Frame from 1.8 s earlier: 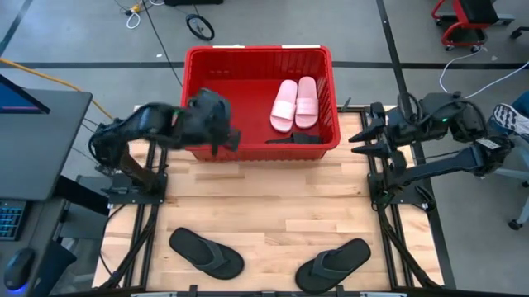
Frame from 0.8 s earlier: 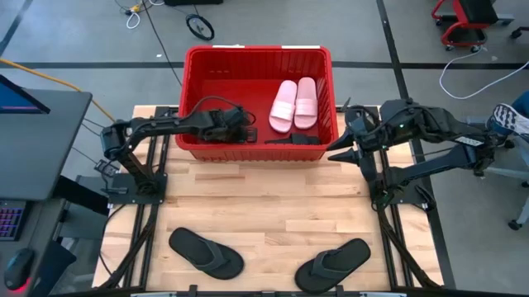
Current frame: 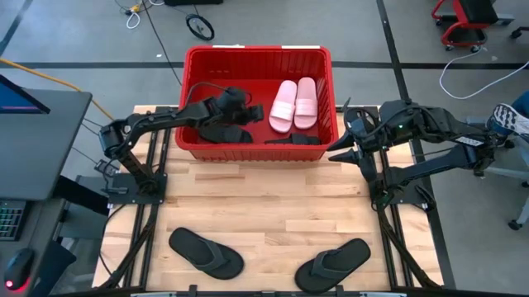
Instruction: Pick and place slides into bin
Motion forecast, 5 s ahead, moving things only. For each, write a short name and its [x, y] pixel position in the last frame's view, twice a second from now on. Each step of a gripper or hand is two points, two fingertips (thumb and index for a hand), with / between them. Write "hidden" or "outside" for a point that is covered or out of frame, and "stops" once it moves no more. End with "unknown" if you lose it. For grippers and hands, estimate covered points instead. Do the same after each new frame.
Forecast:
black flip-flop: [332, 266] [332, 266] [332, 266] [332, 266] [332, 266] [331, 265] [341, 243] [306, 156] [269, 87] [239, 94] [237, 105]
robot's left gripper: [258, 117]/[265, 115] [280, 79]/[284, 84] [275, 94]/[278, 98] [276, 116]/[278, 119] [276, 116]/[277, 118] [276, 116]/[277, 118] [278, 114]/[279, 116] [278, 96]/[278, 97] [258, 78]/[258, 79] [247, 77]/[247, 79] [245, 75]/[246, 76]
robot's right gripper: [327, 160]/[326, 151] [348, 204]/[347, 198] [342, 266]/[339, 260] [344, 277]/[340, 265] [339, 284]/[334, 273] [337, 278]/[337, 277] [350, 250]/[350, 249] [319, 123]/[319, 123] [275, 99]/[275, 99] [241, 100]/[241, 100] [237, 111]/[237, 111]

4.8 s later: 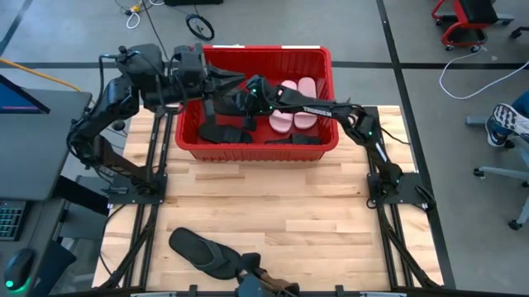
black flip-flop: [239, 102] [235, 110] [235, 111] [235, 109] [236, 113] [239, 120] [237, 121] [232, 117] [232, 116] [235, 119] [235, 120]
human hand: [263, 285]/[261, 274] [257, 289]/[253, 279] [256, 286]/[251, 276] [256, 283]/[252, 273] [255, 286]/[253, 276] [252, 291]/[254, 281] [250, 295]/[246, 287] [252, 290]/[251, 279] [255, 288]/[252, 277] [255, 286]/[254, 275] [256, 285]/[259, 271]
robot's right gripper: [237, 107]/[237, 107] [235, 120]/[235, 120] [232, 119]/[232, 119] [233, 112]/[233, 112] [236, 123]/[236, 123] [232, 128]/[233, 123] [228, 134]/[226, 127] [231, 124]/[231, 120] [233, 122]/[233, 121] [234, 124]/[234, 120] [237, 124]/[237, 117]

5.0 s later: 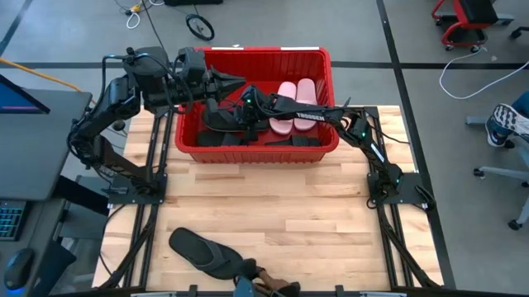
black flip-flop: [207, 253] [207, 253] [207, 253] [207, 253] [207, 253] [207, 254] [207, 254] [207, 254] [207, 255] [212, 257] [222, 259]
robot's left gripper: [246, 80]/[246, 81] [244, 83]/[245, 84] [232, 158]/[234, 161] [228, 224]/[235, 227] [211, 257]/[218, 257] [214, 254]/[221, 253] [216, 257]/[223, 256] [209, 255]/[216, 255] [211, 257]/[217, 257] [218, 264]/[222, 264] [233, 264]/[233, 264]
robot's right gripper: [237, 124]/[237, 117] [255, 107]/[256, 99] [281, 100]/[281, 91] [300, 116]/[300, 107] [306, 139]/[306, 130] [307, 160]/[305, 151] [309, 171]/[306, 161] stops

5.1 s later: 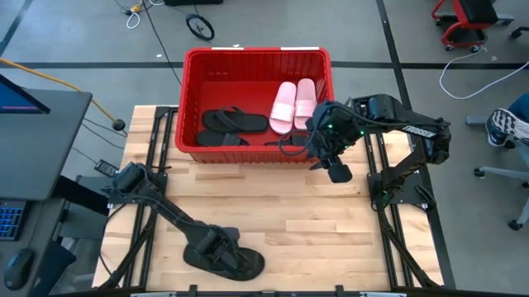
black flip-flop: [224, 260] [231, 243] [239, 213] [245, 187] [244, 184] [244, 187] [243, 192] [243, 191] stops
robot's left gripper: [237, 265]/[237, 265] [225, 251]/[225, 251] [232, 225]/[232, 225] [239, 200]/[239, 200] [237, 196]/[237, 196] [235, 202]/[235, 202] stops
robot's right gripper: [310, 171]/[306, 161] [323, 171]/[319, 162] [302, 156]/[298, 147] [267, 135]/[267, 131] [264, 135]/[264, 134] [259, 143]/[261, 140] [261, 147]/[263, 145] [260, 155]/[262, 153] [258, 156]/[260, 153] [255, 153]/[258, 151] [255, 155]/[256, 154]

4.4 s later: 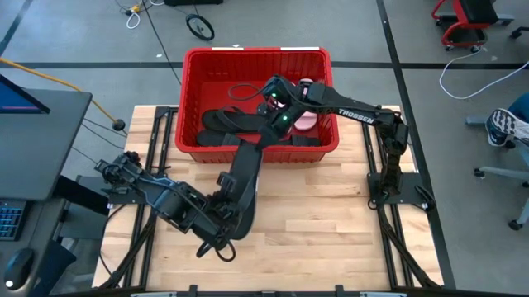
black flip-flop: [243, 191] [243, 188] [242, 186] [223, 117] [232, 76] [233, 87] [235, 86] [240, 95] stops
human hand: outside outside outside outside outside [265, 264]/[289, 265] [261, 266]/[285, 263] [275, 283]/[293, 280] outside outside outside
robot's left gripper: [235, 204]/[235, 204] [236, 203]/[236, 203] [237, 197]/[236, 205] [236, 195]/[237, 208] [238, 183]/[239, 193] [240, 158]/[242, 165] [240, 154]/[242, 159] [240, 157]/[242, 162] [241, 159]/[242, 162] [208, 120]/[210, 123] [154, 107]/[155, 108]
robot's right gripper: [255, 150]/[258, 148] [254, 156]/[256, 154] [255, 154]/[256, 153] [247, 93]/[248, 92] [265, 56]/[266, 56] [256, 76]/[258, 76] [255, 74]/[261, 75] [262, 100]/[270, 98] [266, 91]/[273, 89] [314, 105]/[316, 95] [356, 147]/[352, 134]

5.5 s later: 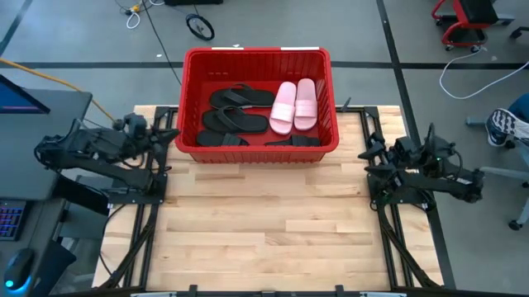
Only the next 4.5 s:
robot's left gripper: [181, 131]/[182, 132] [175, 135]/[175, 136] [196, 158]/[196, 159] [204, 172]/[203, 173] stops
robot's right gripper: [362, 168]/[356, 156] [352, 166]/[348, 155] [350, 163]/[347, 153] [349, 164]/[346, 154] [346, 166]/[343, 156] [343, 169]/[340, 158] [338, 171]/[335, 160] [328, 176]/[326, 167] stops

